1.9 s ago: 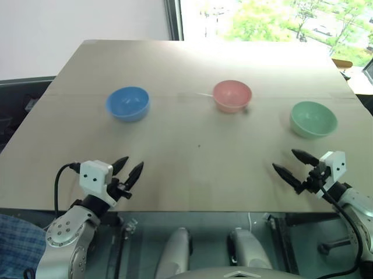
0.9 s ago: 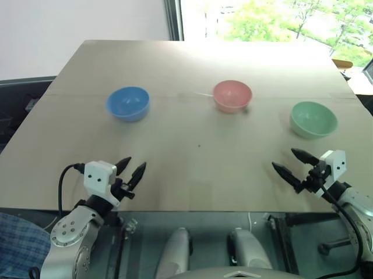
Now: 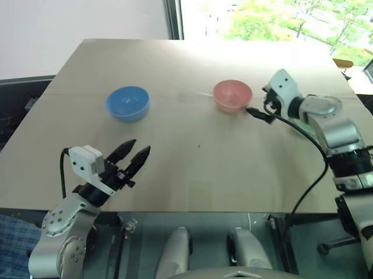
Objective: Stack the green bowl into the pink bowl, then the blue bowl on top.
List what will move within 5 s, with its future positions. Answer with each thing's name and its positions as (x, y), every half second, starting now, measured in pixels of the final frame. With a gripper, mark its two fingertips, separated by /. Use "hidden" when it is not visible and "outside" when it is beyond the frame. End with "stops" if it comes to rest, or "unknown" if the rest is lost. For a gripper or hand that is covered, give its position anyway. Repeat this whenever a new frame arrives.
pink bowl: (232, 96) (232, 96) (231, 95) (231, 96) (212, 119) (198, 141) (203, 141) stops
green bowl: (313, 120) (313, 120) (313, 120) (313, 120) (313, 120) (313, 120) (313, 120) (313, 120) (309, 116) (289, 104) (242, 110)
left gripper: (136, 139)/(150, 146) (130, 141)/(146, 149) (129, 145)/(145, 152) (126, 136)/(143, 145) (126, 133)/(142, 142) (127, 133)/(143, 142) (138, 128)/(153, 139) (168, 133)/(180, 146) (176, 135)/(186, 150) (170, 130)/(181, 145) (150, 129)/(161, 141)
right gripper: (262, 89)/(245, 109) (240, 98)/(231, 120) (236, 99)/(232, 113) (232, 108)/(228, 116) (219, 122)/(214, 141) (216, 121)/(202, 168) (251, 99)/(245, 126) (299, 102)/(288, 123) (299, 114)/(290, 133) (281, 111)/(273, 121) (240, 125)/(233, 133)

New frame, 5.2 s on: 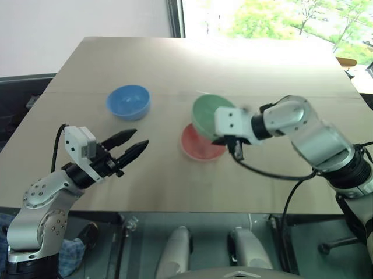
green bowl: (215, 118) (203, 137) stops
blue bowl: (127, 104) (127, 104) (127, 104) (127, 104) (126, 103) (127, 103) (124, 103) (124, 103) (136, 101) (185, 84) (200, 128)
left gripper: (137, 130)/(149, 139) (138, 130)/(150, 140) (122, 118)/(136, 126) (122, 107)/(136, 112) (128, 106)/(142, 112) (133, 96)/(148, 105) (134, 95)/(153, 110) (130, 111)/(146, 123) (146, 112)/(153, 118) (187, 101)/(193, 109) (210, 110)/(205, 137)
right gripper: (217, 135)/(211, 143) (198, 119)/(197, 137) (263, 86)/(256, 101) (277, 88)/(270, 104) (279, 88)/(270, 102) (277, 90)/(268, 105) (277, 91)/(269, 106) (279, 91)/(270, 105) (279, 91)/(270, 106) (279, 93)/(270, 108) (280, 95)/(271, 109)

